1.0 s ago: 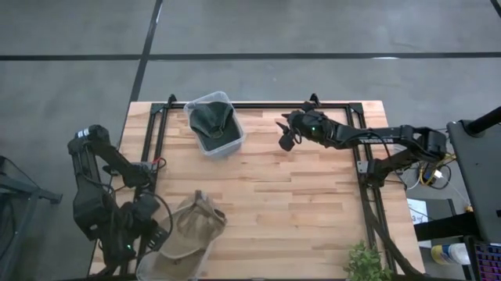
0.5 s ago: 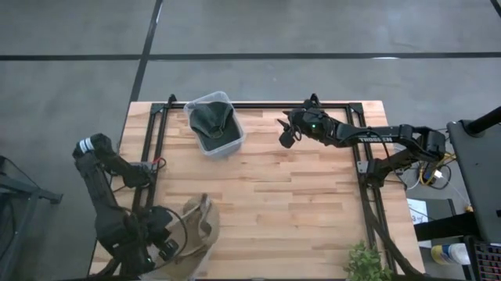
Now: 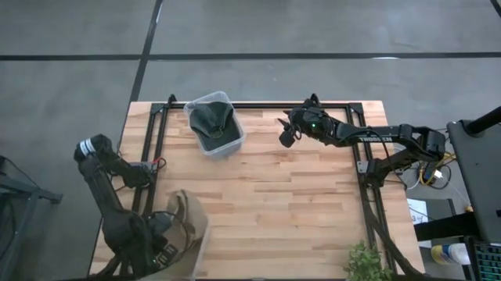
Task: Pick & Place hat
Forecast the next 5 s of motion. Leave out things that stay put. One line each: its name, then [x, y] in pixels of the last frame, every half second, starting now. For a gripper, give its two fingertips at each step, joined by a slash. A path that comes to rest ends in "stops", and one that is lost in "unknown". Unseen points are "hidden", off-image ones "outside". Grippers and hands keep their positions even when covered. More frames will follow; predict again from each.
robot's left gripper: [159, 243]/[162, 245] [155, 250]/[158, 252] [180, 199]/[180, 203] [198, 191]/[197, 195] [202, 173]/[200, 177] [193, 173]/[191, 177] [196, 179]/[195, 182] stops
robot's right gripper: [278, 119]/[283, 113] [278, 119]/[283, 113] [275, 124]/[279, 117] [269, 145]/[268, 139] [269, 138]/[269, 133] [292, 134]/[293, 129] [306, 142]/[306, 137] [308, 146]/[308, 143] [315, 150]/[315, 147] stops

